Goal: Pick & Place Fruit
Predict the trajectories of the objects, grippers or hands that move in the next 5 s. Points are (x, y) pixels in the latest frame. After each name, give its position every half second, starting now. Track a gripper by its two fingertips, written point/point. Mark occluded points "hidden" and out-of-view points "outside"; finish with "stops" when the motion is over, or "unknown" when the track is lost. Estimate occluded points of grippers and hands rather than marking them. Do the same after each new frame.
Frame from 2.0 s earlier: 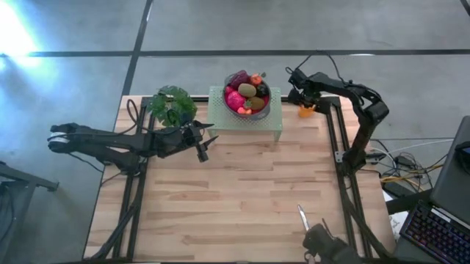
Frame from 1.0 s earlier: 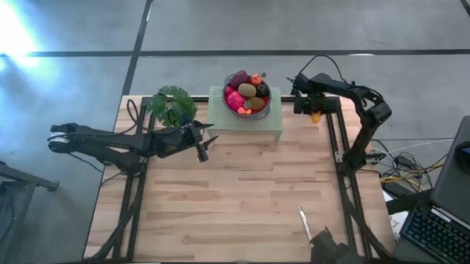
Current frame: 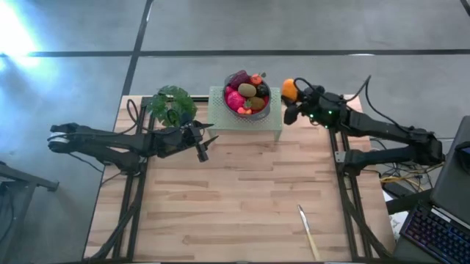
orange mango: (290, 90) (271, 92) (263, 92) (262, 91) (263, 92) (262, 92) (261, 92) (260, 96) (259, 101) (261, 106) (261, 106)
robot's right gripper: (283, 95)/(290, 91) (266, 98)/(273, 91) (256, 98)/(263, 91) (258, 96)/(265, 90) (257, 98)/(263, 91) (257, 98)/(264, 90) (256, 99)/(265, 89) (253, 98)/(264, 86) (253, 103)/(263, 90) (258, 99)/(267, 89) (266, 103)/(272, 94)

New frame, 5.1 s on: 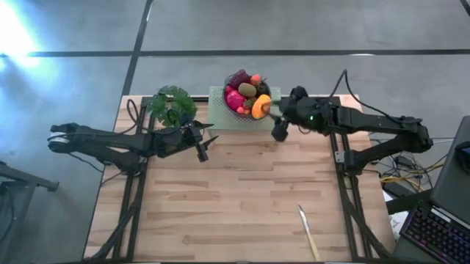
cream-handled knife: (309, 234) (309, 234) (309, 234) (309, 234) (309, 234) (309, 234) (309, 234) (307, 231) (306, 211) (306, 183) (297, 153)
robot's right gripper: (267, 111)/(272, 101) (278, 159)/(281, 151) (293, 194)/(296, 188) (306, 227)/(312, 221) (312, 243)/(319, 237) (311, 252)/(318, 247) (312, 258)/(320, 254) (313, 258)/(318, 256) (313, 241)/(316, 240) (316, 212)/(319, 210) (304, 177)/(307, 176)

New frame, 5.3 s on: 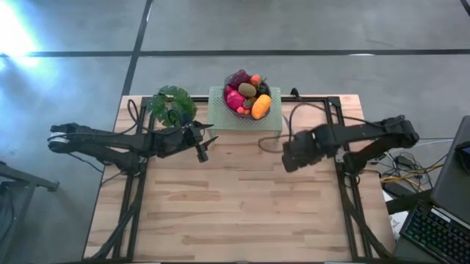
cream-handled knife: (292, 135) (283, 118) (278, 111) (275, 114) (274, 116) stops
robot's right gripper: (301, 164)/(304, 163) (289, 148)/(292, 148) (279, 138)/(281, 138) (275, 131)/(277, 130) (273, 130)/(276, 130) (272, 129)/(278, 129) (284, 121)/(289, 120) (299, 103)/(299, 103) (285, 125)/(285, 125) (294, 136)/(294, 136) (299, 146)/(299, 146)

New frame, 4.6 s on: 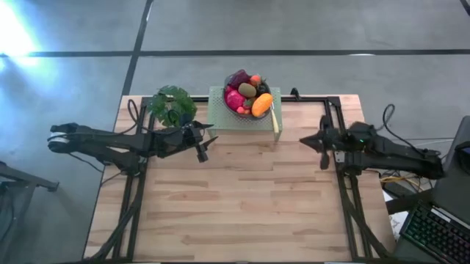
robot's left gripper: (213, 125)/(217, 135) (213, 125)/(217, 135) (213, 125)/(217, 135) (211, 125)/(215, 135) (197, 149)/(196, 161) (188, 148)/(187, 159) (189, 156)/(188, 166) stops

